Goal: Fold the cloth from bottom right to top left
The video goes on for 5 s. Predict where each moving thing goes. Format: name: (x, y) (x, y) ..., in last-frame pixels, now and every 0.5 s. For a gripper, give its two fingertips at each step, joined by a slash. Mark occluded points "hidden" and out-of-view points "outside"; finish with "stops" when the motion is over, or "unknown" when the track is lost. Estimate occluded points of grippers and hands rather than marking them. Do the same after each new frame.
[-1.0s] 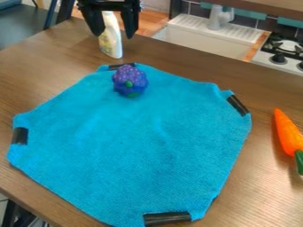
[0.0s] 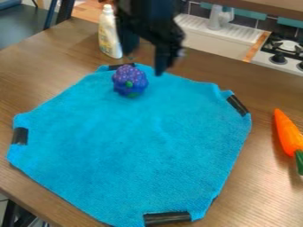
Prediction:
blue cloth with black tape: (130, 142) (130, 142) (130, 142) (130, 142) (130, 142) (128, 142) (125, 139) (125, 127) (127, 118) (126, 100) (126, 93)
purple toy grapes: (130, 81) (130, 81) (130, 81) (130, 81) hidden hidden (131, 87) (131, 87) hidden hidden hidden
black robot gripper: (127, 55)/(158, 76) outside outside outside (167, 225)/(186, 225) (155, 220)/(177, 225) (141, 208)/(162, 225) (137, 134)/(147, 141) (129, 81)/(134, 85) (128, 58)/(132, 62) (132, 47)/(136, 50)

